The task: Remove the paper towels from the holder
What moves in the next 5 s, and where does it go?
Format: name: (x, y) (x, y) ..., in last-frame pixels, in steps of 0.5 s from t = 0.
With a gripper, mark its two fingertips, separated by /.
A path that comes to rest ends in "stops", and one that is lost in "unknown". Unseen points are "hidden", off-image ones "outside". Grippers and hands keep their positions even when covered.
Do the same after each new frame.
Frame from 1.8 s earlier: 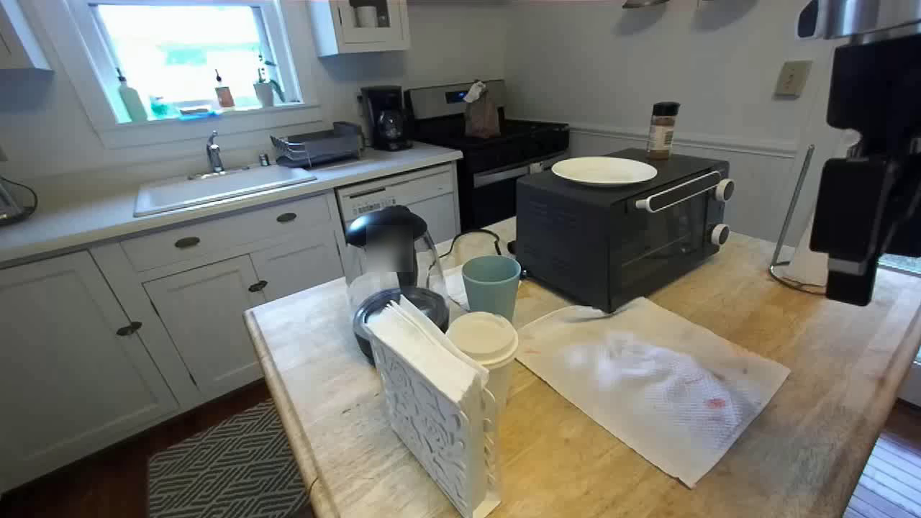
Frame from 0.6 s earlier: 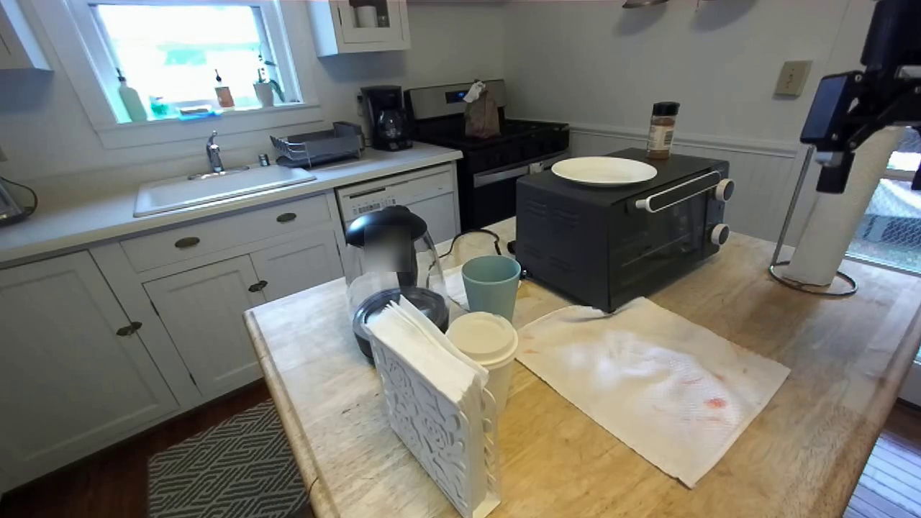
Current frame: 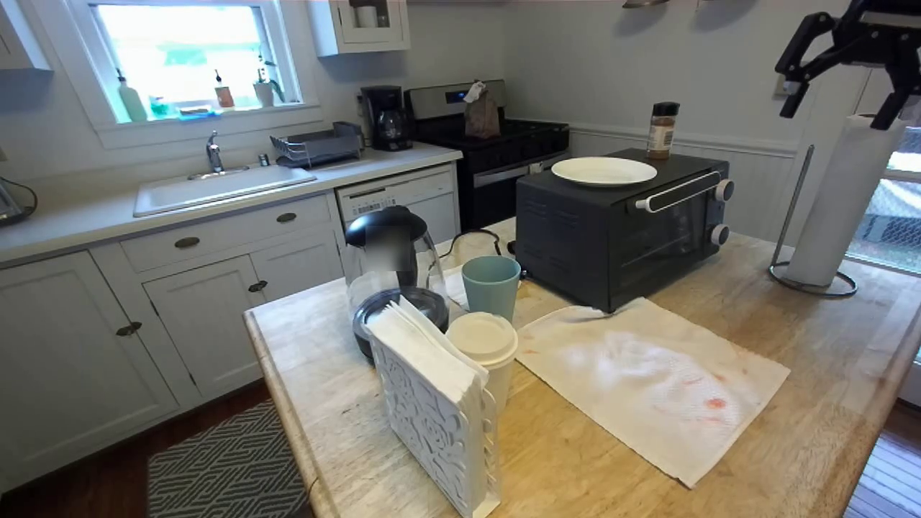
gripper: (875, 128)/(790, 118) (864, 124)/(784, 113) (885, 112)/(810, 106) (885, 99)/(812, 96) (881, 101)/(809, 101) (878, 109)/(811, 112) (865, 118)/(825, 120) (856, 123)/(833, 125) (851, 121)/(848, 122) (857, 118)/(854, 119) (862, 110)/(859, 110)

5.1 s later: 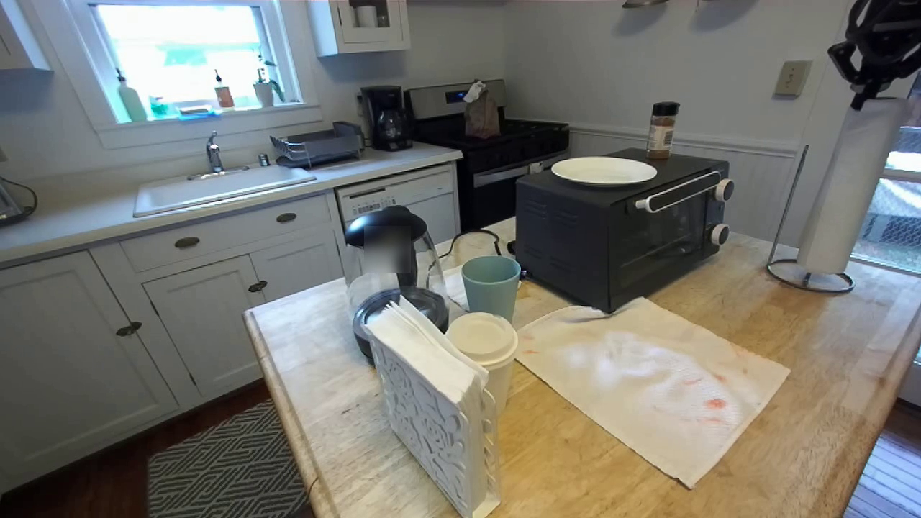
white paper towel roll: (849, 187) (867, 166) (885, 142) (904, 103) (914, 69) (917, 39) (913, 21) (908, 35) (905, 80) (885, 128) (841, 173)
metal paper towel holder: (816, 224) (823, 226) (827, 227) (833, 226) stops
gripper: (863, 108)/(859, 108) (883, 88)/(879, 88) outside/(919, 41) outside outside outside outside outside outside (917, 14)/(914, 15) (859, 78)/(856, 78)

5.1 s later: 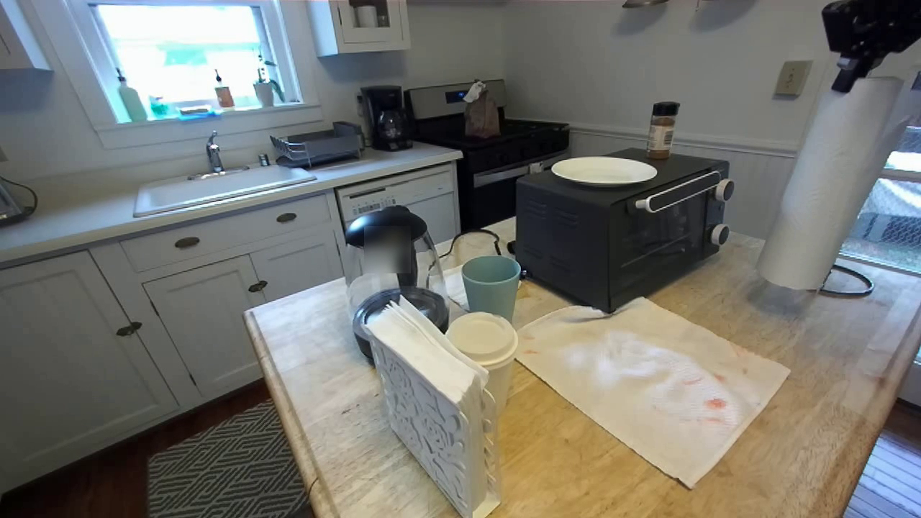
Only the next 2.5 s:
white paper towel roll: (830, 184) (799, 221) (790, 227) stops
gripper: (846, 91)/(843, 91) (812, 134)/(809, 134) (812, 140)/(785, 140) (856, 102)/(794, 98) (900, 69)/(827, 62) outside/(849, 47)

